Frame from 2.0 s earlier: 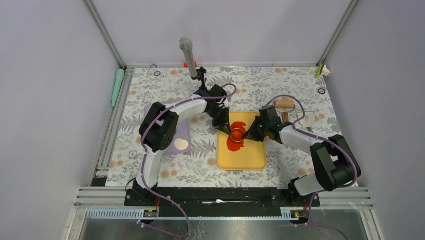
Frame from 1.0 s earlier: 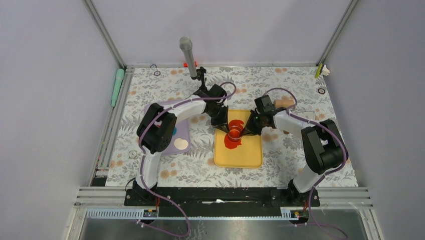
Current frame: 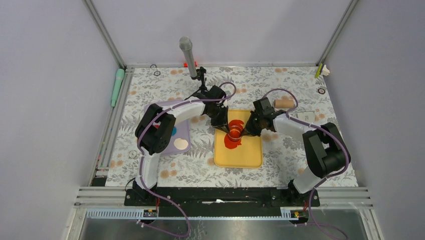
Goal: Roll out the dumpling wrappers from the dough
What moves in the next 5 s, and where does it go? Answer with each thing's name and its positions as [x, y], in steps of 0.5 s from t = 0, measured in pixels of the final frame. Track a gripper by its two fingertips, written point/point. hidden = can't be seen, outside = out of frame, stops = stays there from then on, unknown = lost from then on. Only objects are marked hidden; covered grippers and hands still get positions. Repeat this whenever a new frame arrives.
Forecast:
metal ring cutter: [234, 133] [234, 133] [236, 133] [236, 133] [236, 133] [234, 133] [230, 134] [231, 134] [233, 134] [233, 131] [231, 124]

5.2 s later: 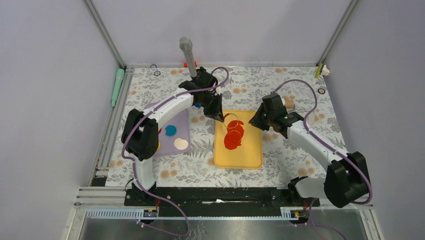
metal ring cutter: [230, 121] [236, 106] [241, 94] [241, 99] [245, 115] [246, 122] [246, 122] [246, 109] [245, 86] [250, 88] [255, 90]
robot's left gripper: [223, 120]/[224, 120] [226, 109]/[227, 109] [236, 96]/[236, 96] [229, 96]/[241, 93] [235, 84]/[246, 83] [224, 98]/[236, 98] [212, 108]/[225, 109] [211, 110]/[223, 111] [208, 110]/[221, 111] stops
robot's right gripper: [250, 122]/[252, 123] [259, 121]/[262, 123] [264, 123]/[267, 125] [268, 126]/[272, 130] [268, 124]/[273, 128] [255, 125]/[265, 131] [249, 119]/[257, 123] [253, 119]/[253, 119] [249, 89]/[252, 91] [264, 82]/[277, 90] [309, 113]/[322, 128]

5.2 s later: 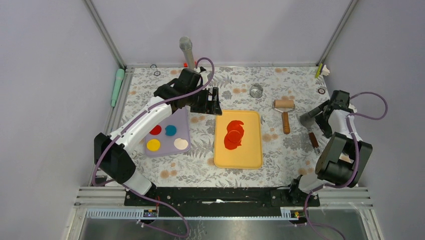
metal scraper with wooden handle: [309, 126] [307, 125] [307, 124] [307, 125] [296, 112] [255, 110] [251, 110] [249, 109] [246, 109] [245, 108] [256, 106]
robot's left gripper: [207, 111]/[221, 113] [207, 113]/[221, 115] [208, 114]/[221, 115] [208, 114]/[222, 116] [209, 108]/[224, 109] [220, 101]/[234, 98] [234, 109]/[247, 105] [249, 105]/[250, 104] [247, 99]/[247, 99] [244, 99]/[244, 98] [235, 101]/[247, 98]
robot's right gripper: [312, 118]/[324, 133] [308, 125]/[318, 140] [300, 124]/[310, 138] [302, 131]/[305, 134] [293, 121]/[296, 123] [252, 118]/[255, 118] [249, 117]/[252, 118] [248, 119]/[251, 120] [247, 118]/[263, 119] [240, 118]/[251, 119] [251, 115]/[256, 115]

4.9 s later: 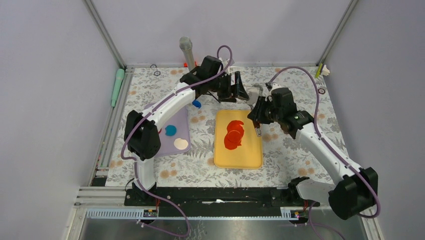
metal scraper with wooden handle: [254, 106] [271, 103] [273, 116] stops
robot's left gripper: [236, 100]/[248, 97] [218, 107]/[232, 104] [214, 114]/[227, 112] [202, 131]/[216, 130] [203, 135]/[215, 133] [203, 136]/[215, 134] [204, 137]/[215, 135] [205, 139]/[215, 137] [208, 139]/[215, 138] [209, 140]/[216, 139] [211, 141]/[215, 141]
robot's right gripper: [249, 116]/[253, 116] [268, 114]/[273, 115] [266, 116]/[283, 118] [250, 136]/[250, 136] [245, 141]/[245, 141] [243, 136]/[243, 136] [243, 135]/[243, 135] [242, 134]/[242, 134] [242, 133]/[242, 133] [241, 128]/[241, 128] [244, 120]/[244, 120]

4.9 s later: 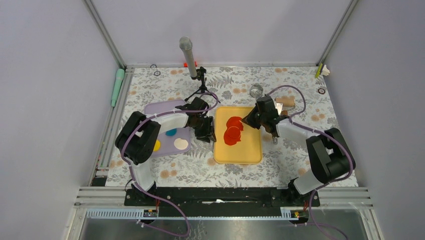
yellow tray: [238, 135] [236, 135] [237, 135] [237, 135] [238, 134] [239, 136] [241, 141] stops
flattened red dough: [233, 131] [233, 131] [233, 131] [233, 131] [232, 130] [234, 132] [238, 136] stops
robot's left gripper: [210, 141]/[216, 140] [215, 141]/[215, 141] [215, 142]/[216, 142] [215, 142]/[216, 142] [216, 142]/[217, 142] [218, 144]/[218, 143] [219, 145]/[219, 145] stops
robot's right gripper: [243, 120]/[243, 120] [246, 136]/[246, 136] [243, 132]/[243, 132] [242, 128]/[242, 128] [240, 124]/[240, 124] [236, 116]/[236, 116] [244, 116]/[244, 116] [251, 135]/[251, 135] [247, 131]/[247, 131] [243, 127]/[243, 127] [252, 122]/[252, 123]

